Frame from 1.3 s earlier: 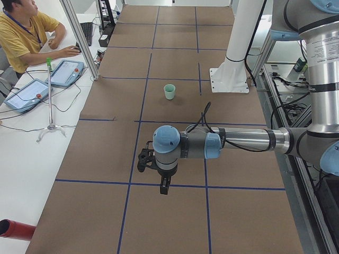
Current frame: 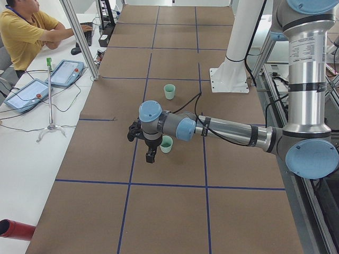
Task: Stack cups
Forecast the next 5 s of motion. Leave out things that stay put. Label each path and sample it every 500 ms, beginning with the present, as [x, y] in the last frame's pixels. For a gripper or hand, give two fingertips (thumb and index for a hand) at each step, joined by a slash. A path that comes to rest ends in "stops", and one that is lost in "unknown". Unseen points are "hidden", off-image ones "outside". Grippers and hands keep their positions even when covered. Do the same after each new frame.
light green cup: [166, 144] [166, 144] [165, 142] [164, 138] [163, 133] [159, 99] [162, 89] [167, 84] [169, 85] [169, 89] hidden
black robot gripper: [149, 162]/[152, 160] [160, 158]/[161, 151] [165, 153]/[165, 145] [165, 147]/[166, 141] [166, 141]/[166, 138] [163, 102]/[162, 99] [166, 91]/[165, 89] [170, 86]/[169, 83] [172, 84]/[171, 80] [174, 85]/[172, 80] [165, 109]/[164, 104]
human hand on the right: [86, 26]/[92, 28] [75, 30]/[79, 32] [68, 34]/[71, 37] [63, 39]/[67, 42] [59, 43]/[63, 47] stops

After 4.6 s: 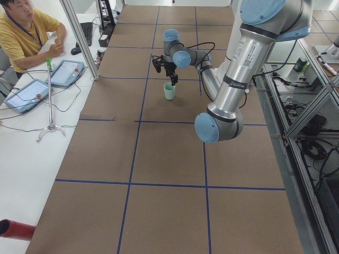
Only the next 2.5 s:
black robot gripper: [174, 85]/[172, 79] [163, 112]/[163, 108] [151, 140]/[154, 137] [157, 160]/[159, 157] [163, 180]/[165, 177] [166, 192]/[168, 188]

